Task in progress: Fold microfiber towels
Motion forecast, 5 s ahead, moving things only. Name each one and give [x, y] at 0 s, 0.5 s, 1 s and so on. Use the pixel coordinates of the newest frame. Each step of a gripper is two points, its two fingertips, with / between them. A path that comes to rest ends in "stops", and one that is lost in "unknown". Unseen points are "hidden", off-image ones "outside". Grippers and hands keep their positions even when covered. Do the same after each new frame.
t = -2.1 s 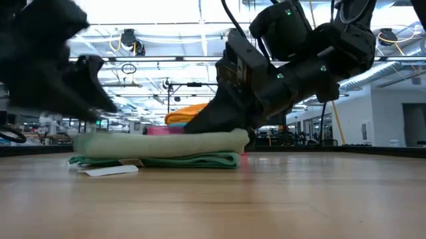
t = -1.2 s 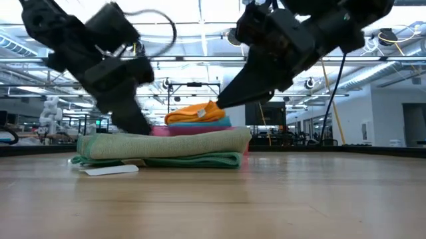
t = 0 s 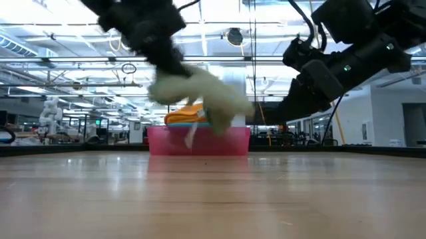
green microfiber towel: [202, 97] [215, 73] [212, 96] [207, 109] [203, 112] [200, 115] [199, 115] [198, 117] [197, 119] [198, 117] [199, 114]
orange microfiber towel: [195, 114] [195, 114] [195, 114] [193, 118] [190, 121] [188, 124] stops
robot's left gripper: [188, 82]/[188, 81] [201, 61]/[200, 60] [200, 90]/[199, 89] [193, 112]/[193, 110] [193, 88]/[194, 85] [197, 102]/[197, 101] [194, 103]/[194, 103] [183, 126]/[183, 126] [184, 126]/[184, 126] [183, 117]/[183, 117] [183, 97]/[183, 97]
robot's right gripper: [265, 122]/[266, 123] [267, 118]/[268, 119] [267, 117]/[267, 119] [250, 86]/[251, 88] [221, 73]/[221, 73] [193, 113]/[193, 113] [199, 113]/[199, 113] [198, 106]/[198, 106] [204, 117]/[204, 117] [203, 110]/[203, 110] [204, 93]/[204, 93]

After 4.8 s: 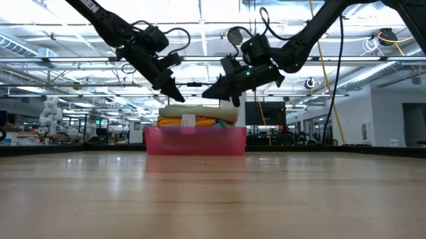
robot's left gripper: [183, 102]/[183, 102] [182, 84]/[182, 84] [168, 36]/[168, 36] [153, 42]/[153, 41] [142, 69]/[142, 69] [132, 65]/[132, 65] [123, 65]/[123, 65] [122, 67]/[122, 66] [112, 61]/[112, 60] [97, 61]/[97, 61] [99, 50]/[98, 49]
robot's right gripper: [203, 96]/[203, 96] [207, 85]/[207, 85] [237, 49]/[237, 49] [267, 57]/[267, 57] [292, 81]/[292, 81] [309, 75]/[309, 75] [322, 72]/[322, 72] [334, 66]/[334, 66] stops

